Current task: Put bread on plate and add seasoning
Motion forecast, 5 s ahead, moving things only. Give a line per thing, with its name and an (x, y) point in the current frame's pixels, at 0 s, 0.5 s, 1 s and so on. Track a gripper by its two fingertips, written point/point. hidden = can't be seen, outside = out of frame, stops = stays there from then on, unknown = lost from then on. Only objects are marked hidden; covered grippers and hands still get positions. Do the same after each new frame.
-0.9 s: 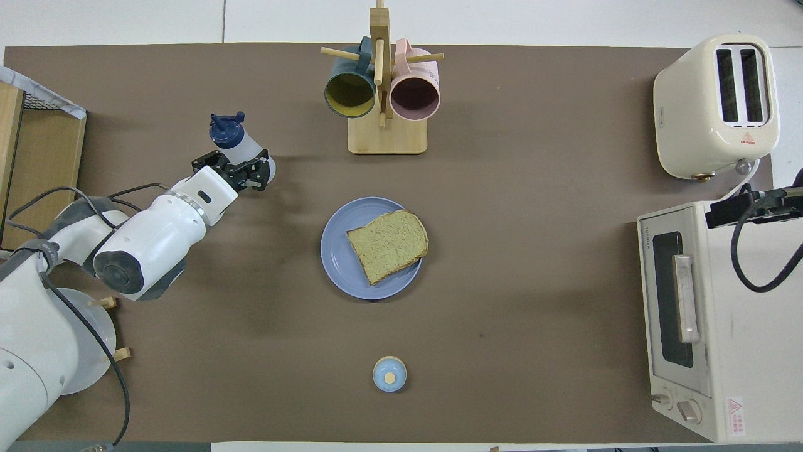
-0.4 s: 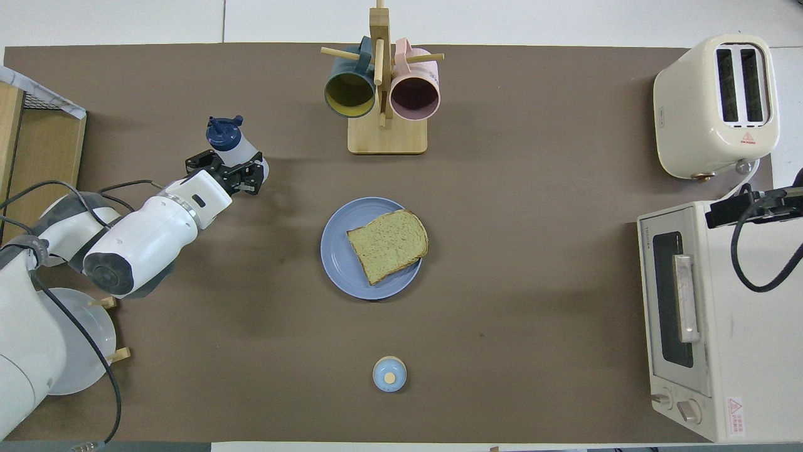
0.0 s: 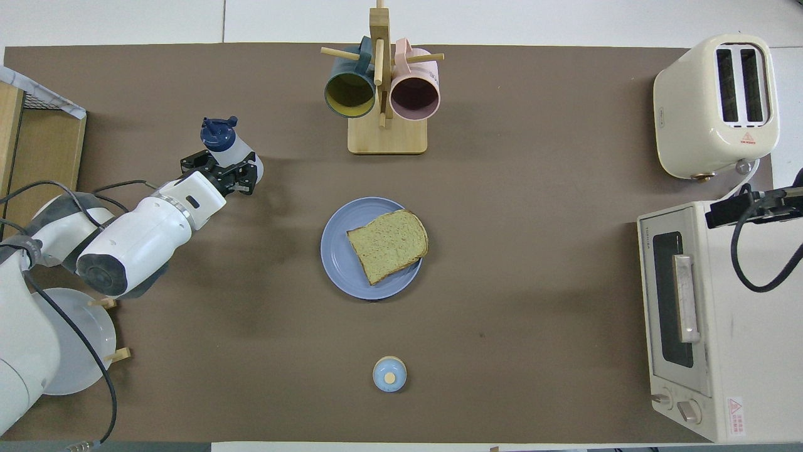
robot's left gripper: (250, 153)/(233, 148) (259, 166)/(226, 156) (251, 171)/(211, 160) (252, 177)/(212, 166) (251, 189)/(210, 177) (265, 214)/(223, 199) (311, 229)/(270, 213) (340, 225)/(293, 212) (345, 218)/(295, 209) (366, 214)/(311, 212) (371, 209)/(311, 208)

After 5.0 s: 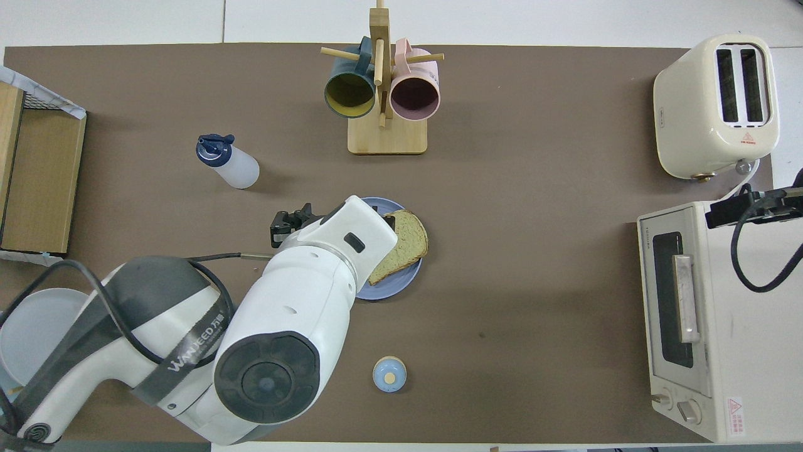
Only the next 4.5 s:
robot's left gripper: (370, 208)/(309, 206) (321, 196)/(256, 190) (223, 184)/(157, 174) (131, 186)/(66, 174) (116, 202)/(51, 191) (112, 212)/(45, 202) (108, 201)/(39, 198) (100, 200)/(35, 202) stops

